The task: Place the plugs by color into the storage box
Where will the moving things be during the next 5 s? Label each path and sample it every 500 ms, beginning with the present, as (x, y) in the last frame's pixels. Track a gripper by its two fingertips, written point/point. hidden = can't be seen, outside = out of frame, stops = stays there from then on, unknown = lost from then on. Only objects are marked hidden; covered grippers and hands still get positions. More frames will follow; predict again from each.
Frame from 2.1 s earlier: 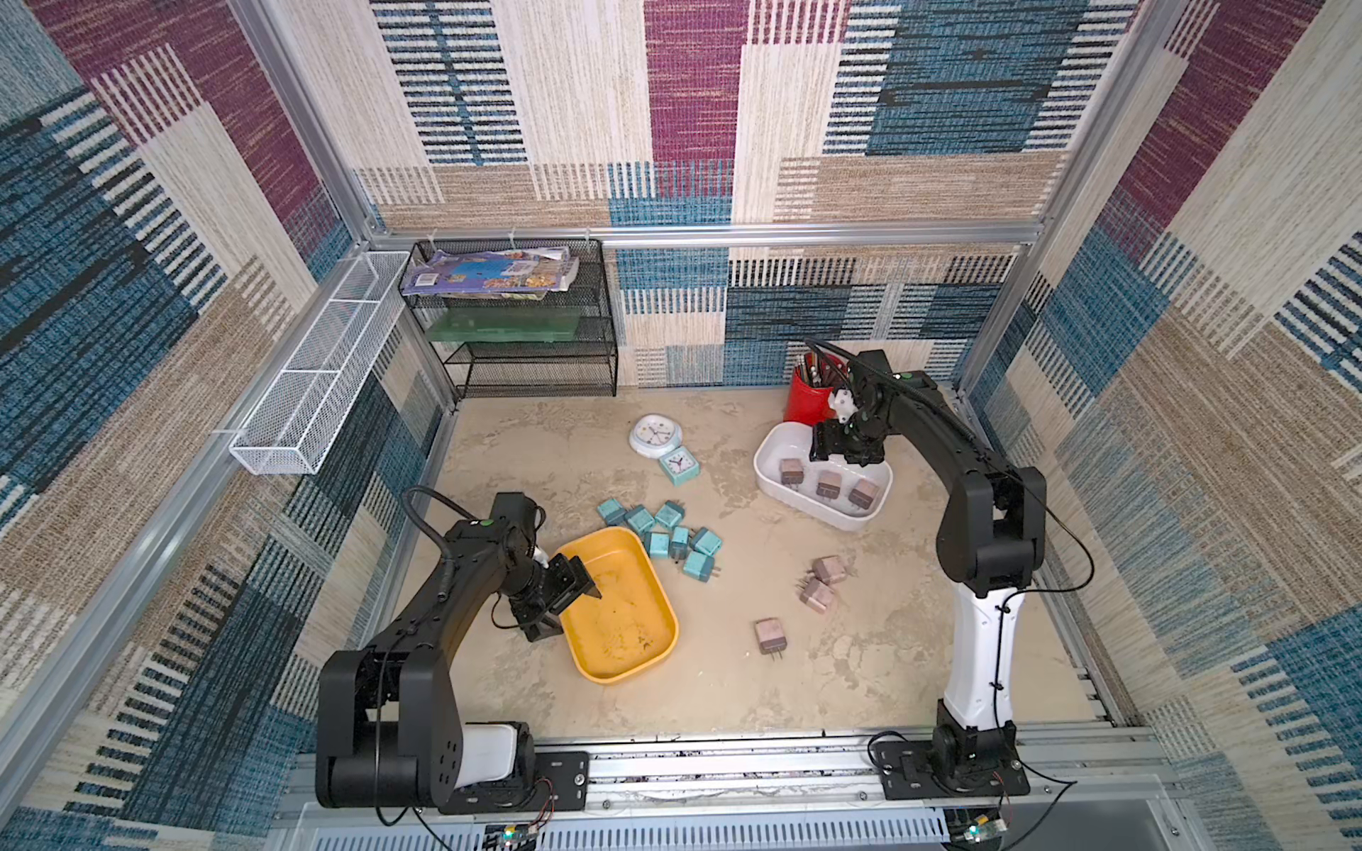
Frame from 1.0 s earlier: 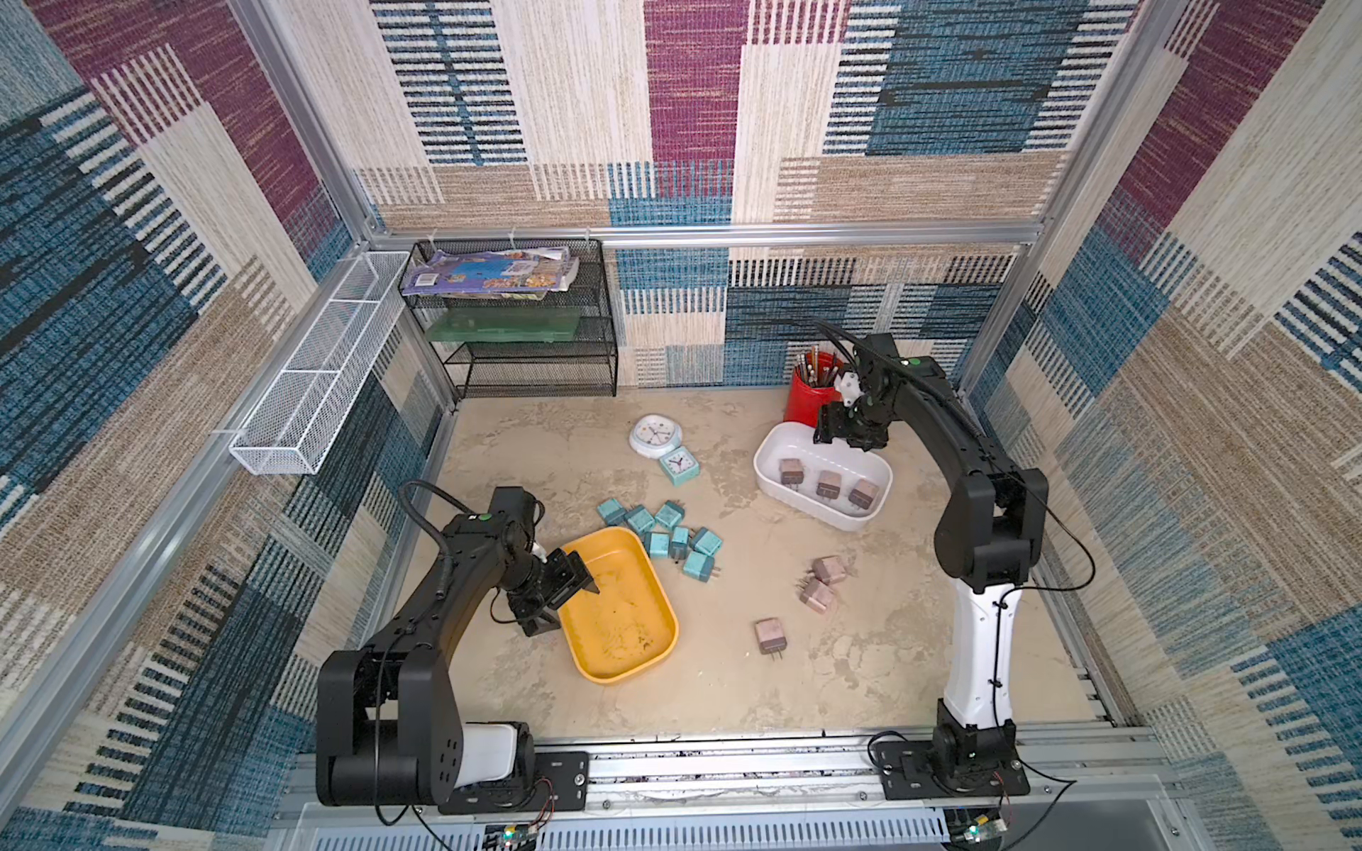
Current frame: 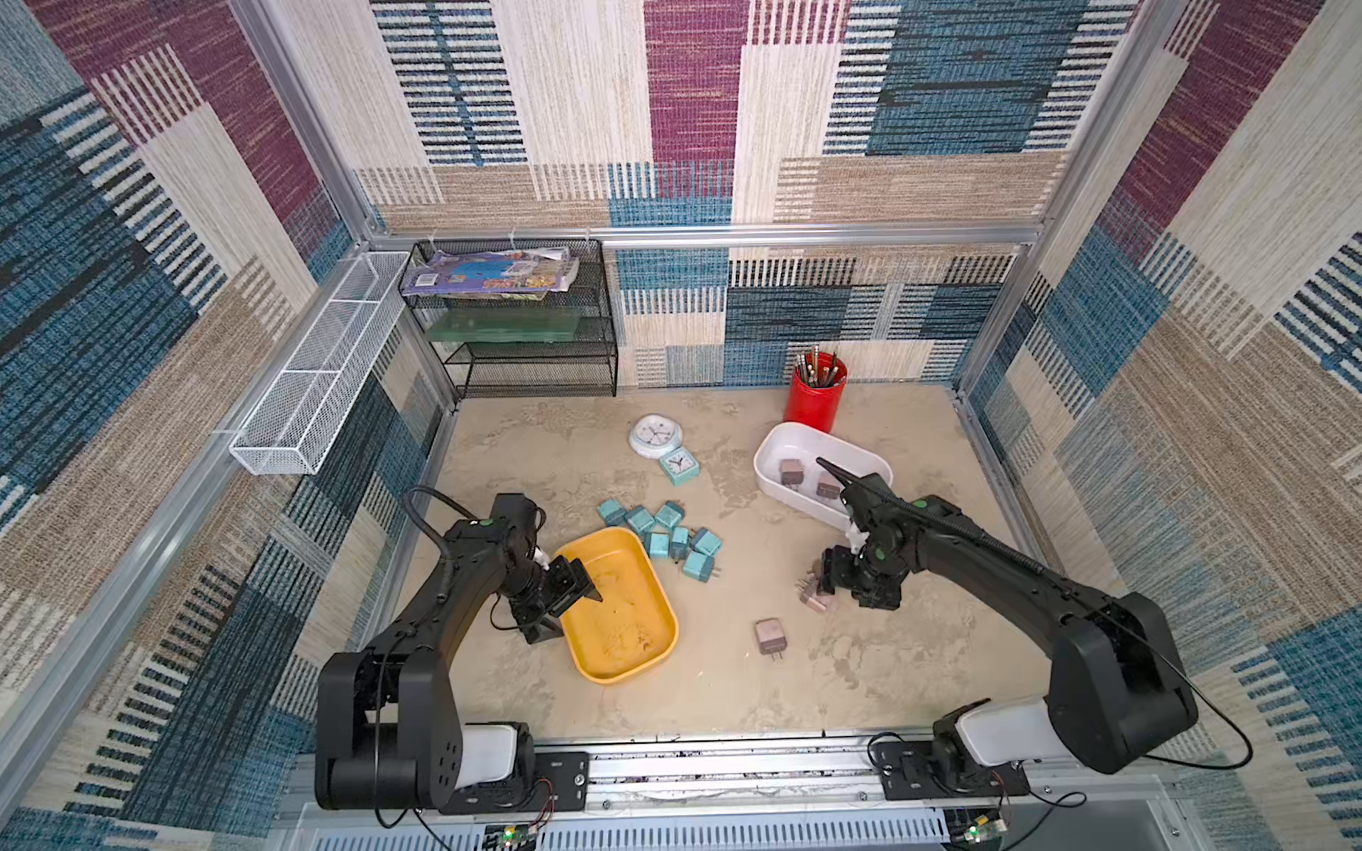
pink plug: (830, 568) hidden hidden (846, 573) (849, 575) (853, 578) (849, 582) (848, 581) (845, 581) (850, 536) (834, 477)
robot's right gripper: (819, 592)/(859, 603) (809, 567)/(849, 581) (808, 569)/(846, 576) (842, 560)/(878, 570) (820, 564)/(864, 570) (829, 559)/(872, 563) (825, 576)/(863, 577) (819, 583)/(858, 585) (829, 580)/(859, 582) (826, 531)/(850, 535) (818, 462)/(840, 466)

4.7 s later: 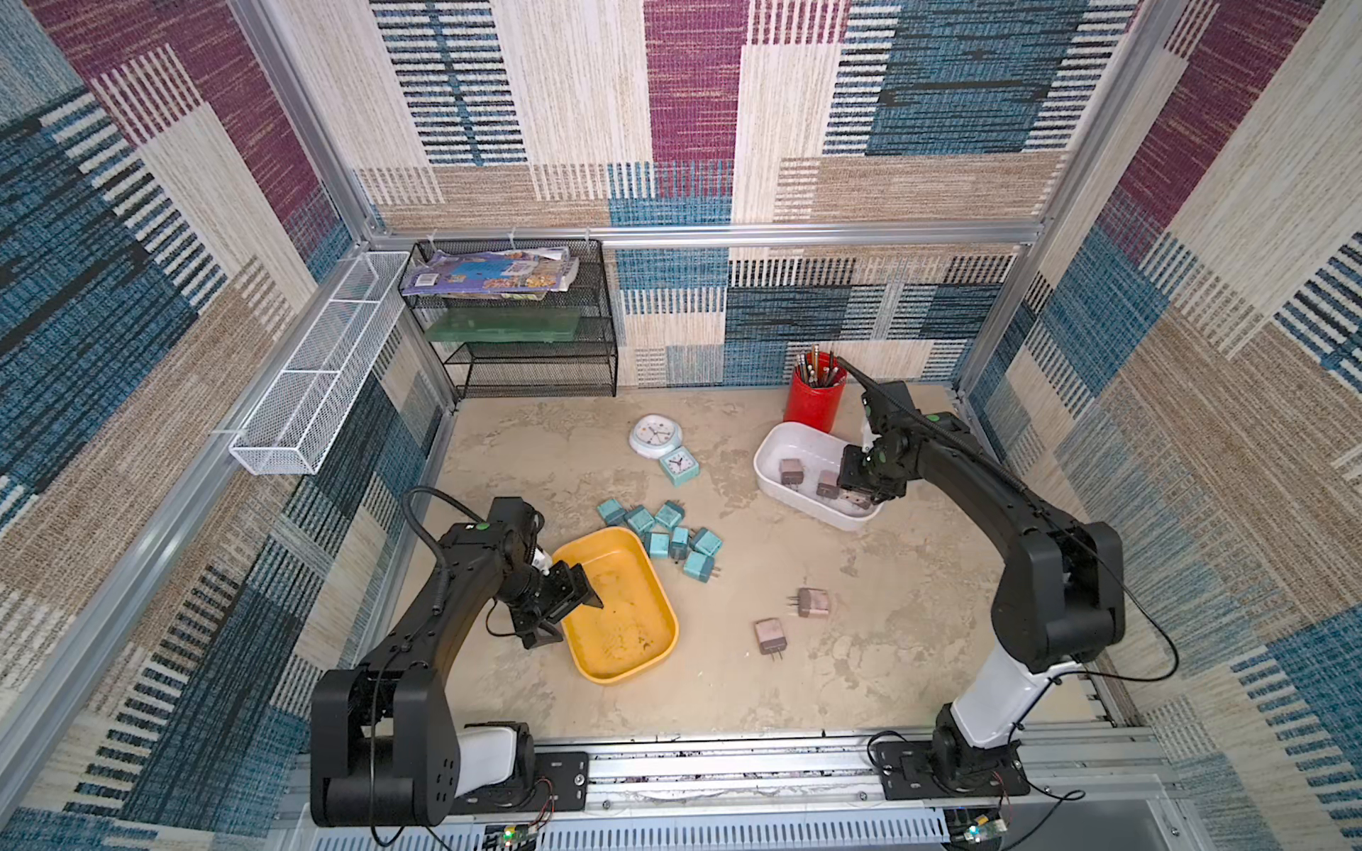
pink plug: (855, 496) (820, 473) (804, 481) stops
pink plug: (811, 602) (811, 602) (811, 602) (811, 602) (813, 601) (827, 593) (839, 588) (848, 588) (852, 580) (836, 530) (822, 487)
robot's right gripper: (838, 483)/(861, 488) (800, 465)/(820, 469) (788, 479)/(817, 483) (804, 478)/(848, 486) (789, 604)/(840, 603) (806, 612)/(857, 615) (812, 582)/(862, 585) (828, 578)/(869, 583) (836, 566)/(860, 570) (830, 472)/(852, 477) (807, 474)/(827, 478)

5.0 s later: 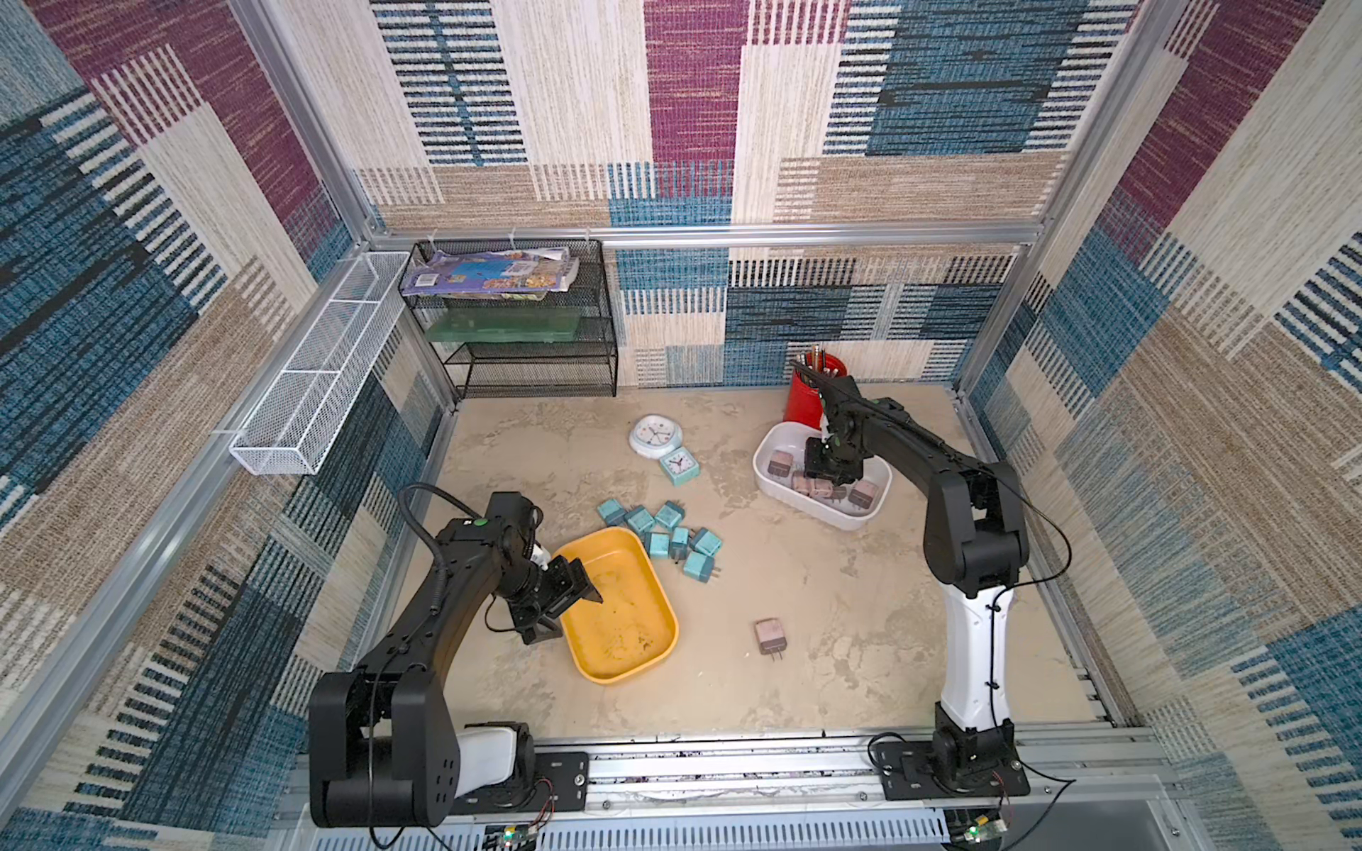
pink plug: (770, 634) (770, 634) (770, 634) (770, 634) (770, 634) (770, 622) (821, 508) (839, 485) (830, 479) stops
robot's right gripper: (808, 475)/(828, 479) (800, 465)/(842, 471) (756, 575)/(804, 571) (733, 637)/(780, 630) (747, 636)/(781, 631) (755, 623)/(778, 621) (804, 489)/(826, 493) (832, 465)/(852, 467) (818, 472)/(855, 476) (749, 466)/(793, 464) (632, 577)/(670, 565)

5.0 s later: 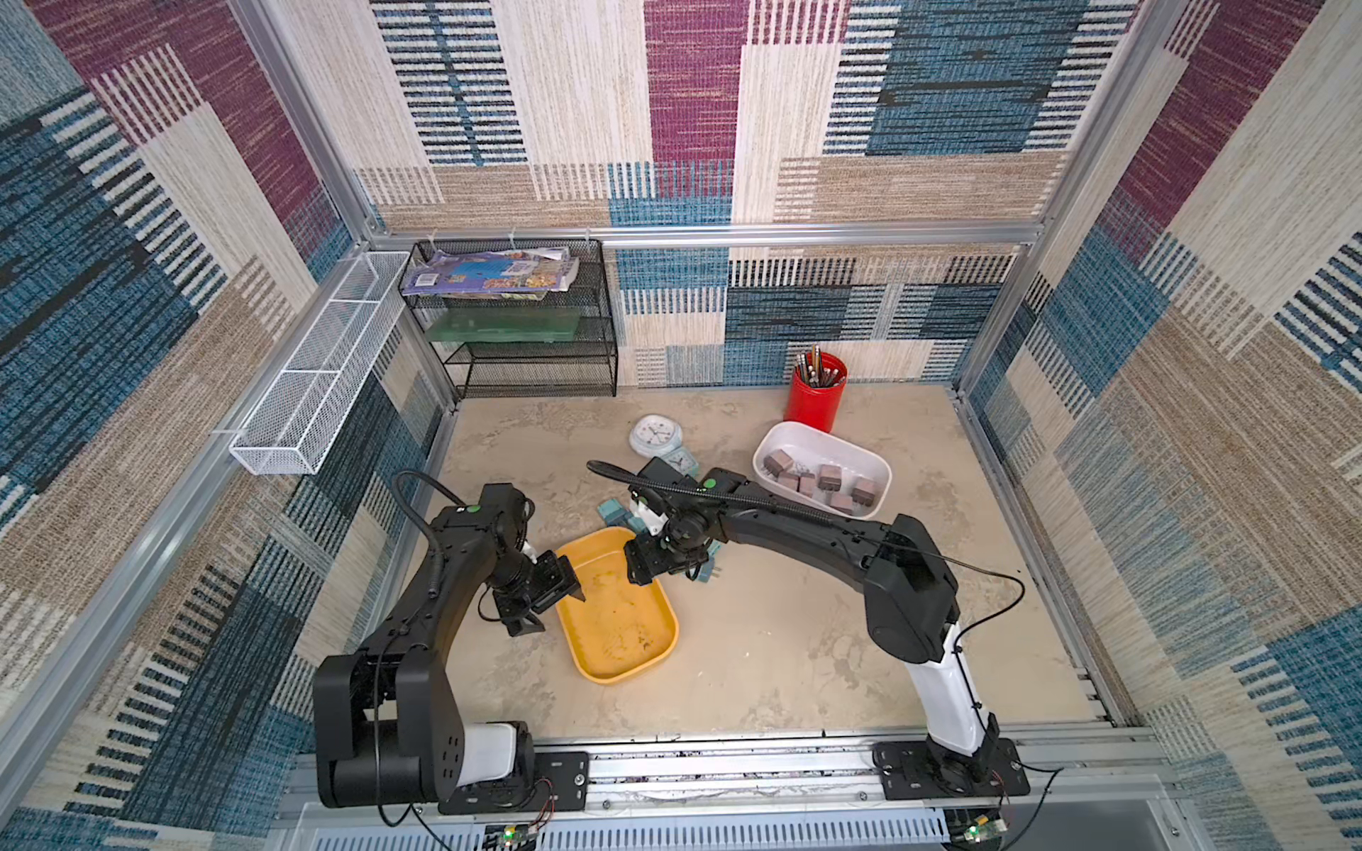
yellow storage box: (615, 604) (608, 608) (606, 608) (611, 605) (616, 601) (733, 569) (777, 577) stops
robot's right gripper: (632, 577)/(670, 565) (646, 585)/(653, 583) (709, 563)/(731, 560) (654, 594)/(660, 593) (651, 593)/(655, 592) (774, 564)/(777, 564) (820, 591)/(826, 591) (731, 545)/(771, 537) (676, 560)/(711, 542) (672, 568)/(704, 549) (676, 585)/(708, 566)

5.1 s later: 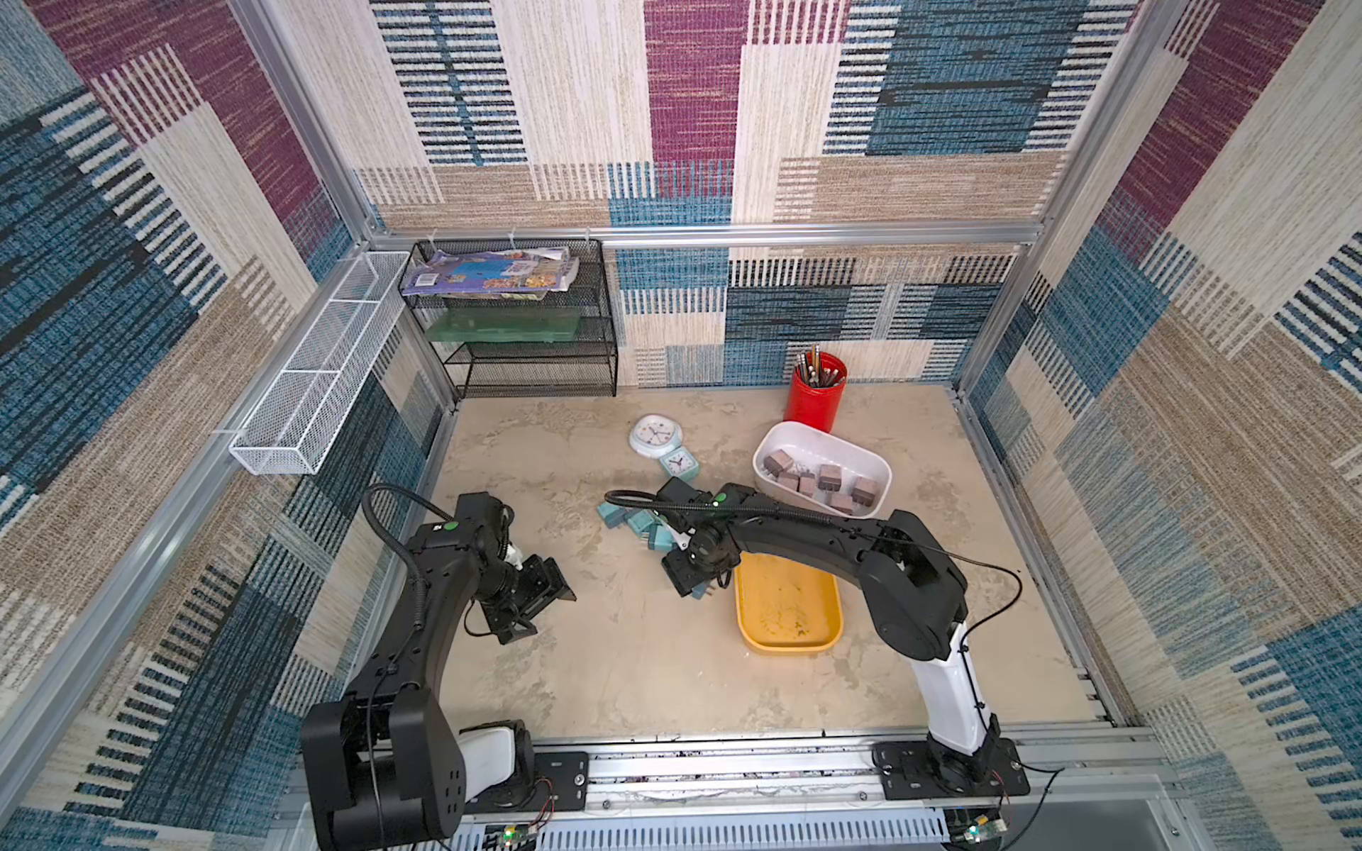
teal plug: (696, 583) (698, 587) hidden hidden hidden (764, 564) (768, 566) (776, 570) stops
robot's right gripper: (677, 586)/(709, 568) (677, 599)/(706, 581) (678, 565)/(698, 555) (761, 538)/(783, 534) (758, 574)/(780, 570) (718, 525)/(761, 517) (692, 517)/(728, 513) (696, 544)/(730, 540) (704, 550)/(723, 547) (708, 542)/(729, 539) (760, 531)/(783, 530)

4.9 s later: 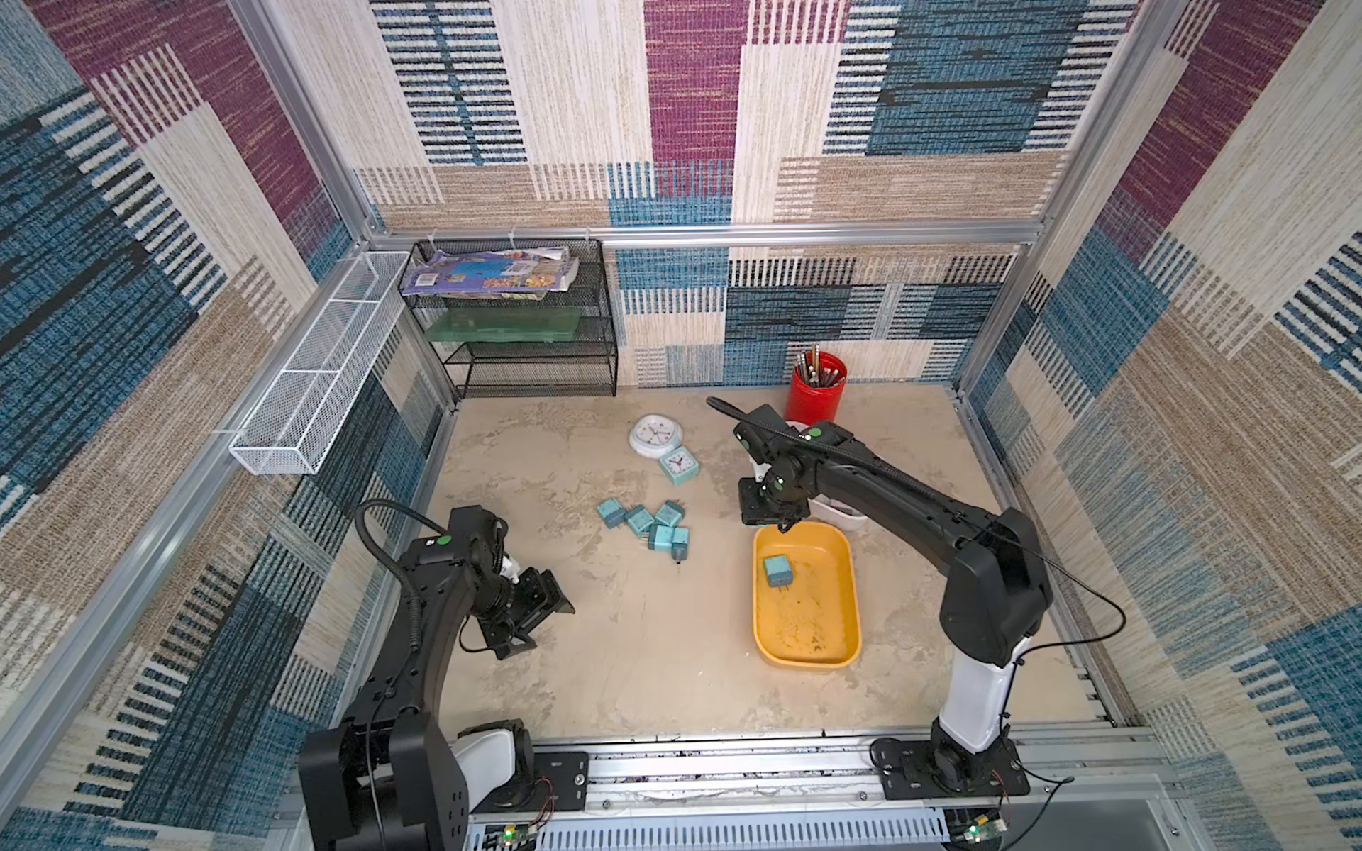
teal plug: (679, 543) (679, 543) (679, 543) (679, 543) (679, 542) (688, 536) (740, 545) (785, 593) (783, 608) stops
robot's right gripper: (745, 520)/(767, 519) (804, 574)/(827, 575) (791, 576)/(826, 574) (690, 524)/(727, 519) (673, 538)/(707, 534) (686, 550)/(698, 548) (725, 531)/(739, 530) (780, 610)/(795, 608) (765, 612)/(805, 608) (667, 528)/(707, 523) (654, 524)/(688, 520)

